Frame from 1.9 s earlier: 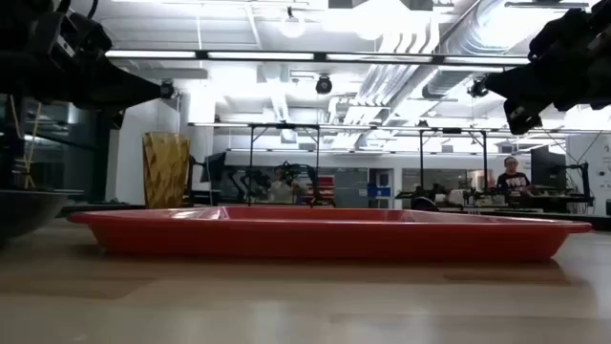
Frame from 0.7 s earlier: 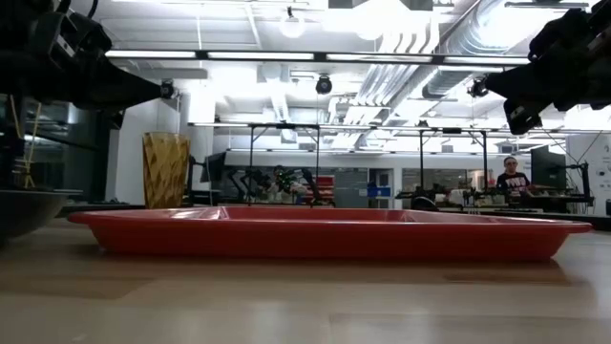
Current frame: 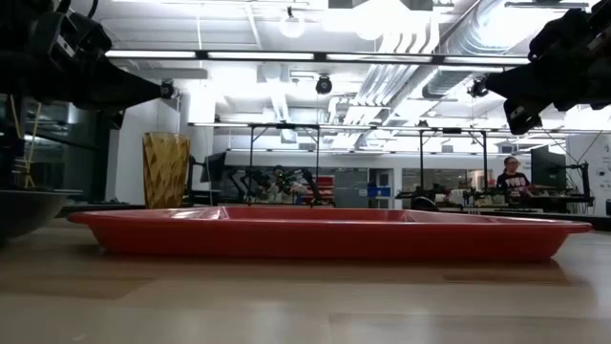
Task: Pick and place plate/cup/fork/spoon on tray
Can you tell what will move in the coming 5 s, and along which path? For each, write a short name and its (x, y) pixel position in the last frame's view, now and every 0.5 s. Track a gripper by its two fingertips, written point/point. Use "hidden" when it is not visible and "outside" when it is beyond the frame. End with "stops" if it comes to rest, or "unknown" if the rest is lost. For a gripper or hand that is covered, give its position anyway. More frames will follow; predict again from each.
robot's right gripper: (486, 87)/(486, 87) (486, 87)/(486, 87) (486, 87)/(486, 87) (486, 87)/(486, 87) (486, 87)/(486, 87) (486, 87)/(486, 87) (486, 82)/(486, 82) (472, 56)/(472, 56) (473, 41)/(471, 52) (464, 105)/(486, 119) (479, 186)/(506, 187)

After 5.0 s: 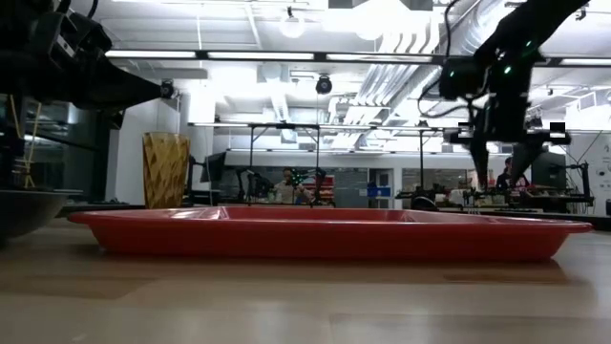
pink plastic fork: hidden hidden hidden hidden (456, 172) (390, 175) (321, 184) (307, 211) stops
robot's right gripper: (479, 186)/(506, 187) (477, 219)/(504, 217) (476, 228)/(498, 227) (485, 228)/(489, 228) (457, 185)/(459, 185) (360, 136)/(360, 137) (311, 194)/(311, 194) (303, 215)/(303, 215) (304, 216)/(304, 214) (315, 179)/(315, 182) (364, 111)/(368, 122)

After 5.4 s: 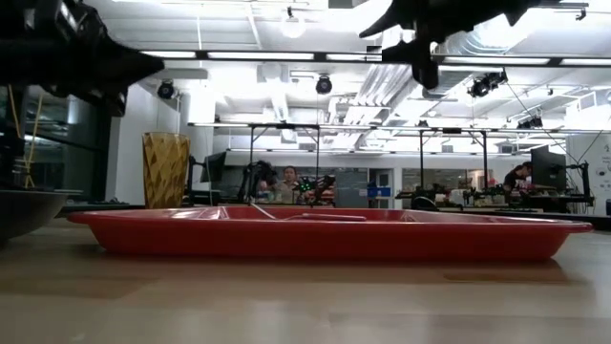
dark round plate: (10, 214) (10, 214) (10, 214) (10, 214) (10, 213) (13, 204) (21, 115) hidden (332, 82) (335, 162) (313, 201)
robot's left gripper: (164, 63)/(163, 62) (146, 72)/(134, 51) (91, 147)/(48, 120) (78, 195)/(34, 187) (45, 224)/outside (15, 215)/(12, 215) (0, 160)/outside (116, 12)/(116, 12) (240, 83)/(240, 83) (249, 163)/(249, 163) (214, 200)/(214, 200)
robot's right gripper: (361, 39)/(365, 59) (360, 33)/(365, 53) (366, 45)/(371, 64) (376, 60)/(381, 78) (381, 68)/(385, 85) (381, 68)/(385, 85) (381, 68)/(385, 85) (379, 36)/(381, 56) outside/(397, 19) stops

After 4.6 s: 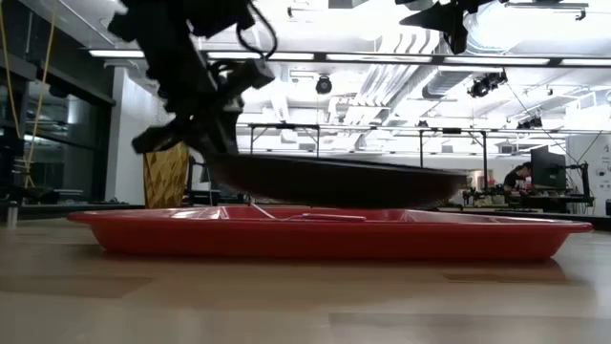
dark round plate: (336, 182) (307, 205) (326, 209) stops
robot's left gripper: (238, 175)/(238, 175) (214, 203)/(214, 203) (226, 200)/(234, 196) (223, 180)/(243, 169) (245, 11)/outside outside stops
robot's right gripper: (396, 4)/(397, 22) (395, 4)/(397, 23) (395, 5)/(397, 23) (395, 3)/(397, 21) outside/(394, 8) outside/(437, 25) outside outside outside outside outside

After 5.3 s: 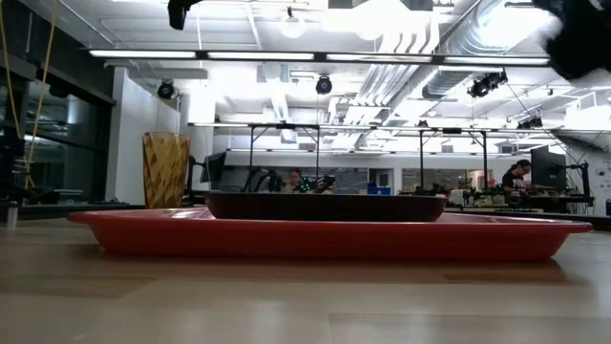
thin gray utensil: (592, 148) (390, 79) (315, 151) hidden hidden hidden hidden hidden hidden hidden hidden
robot's right gripper: outside (383, 80)/(383, 80) (312, 151)/(312, 151) (311, 207)/(311, 207) (311, 208)/(311, 208) (306, 207)/(306, 207) (305, 206)/(305, 206) (305, 207)/(305, 207) (304, 208)/(305, 205) (327, 183)/(328, 182) (349, 135)/(354, 140)

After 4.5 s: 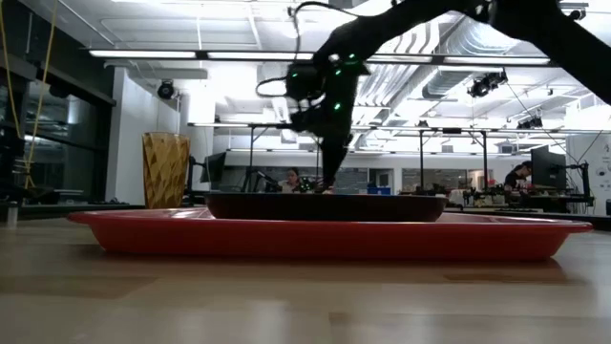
robot's left gripper: outside outside outside outside outside outside outside outside outside outside (214, 6)/outside
robot's right gripper: (327, 183)/(328, 182) (349, 135)/(354, 140) (302, 186)/(302, 186) (303, 214)/(303, 214) (300, 214)/(300, 214) (296, 214)/(296, 214) (293, 218)/(293, 218) (294, 217)/(294, 217) (297, 209)/(297, 209) (305, 172)/(305, 172) (336, 129)/(336, 129)

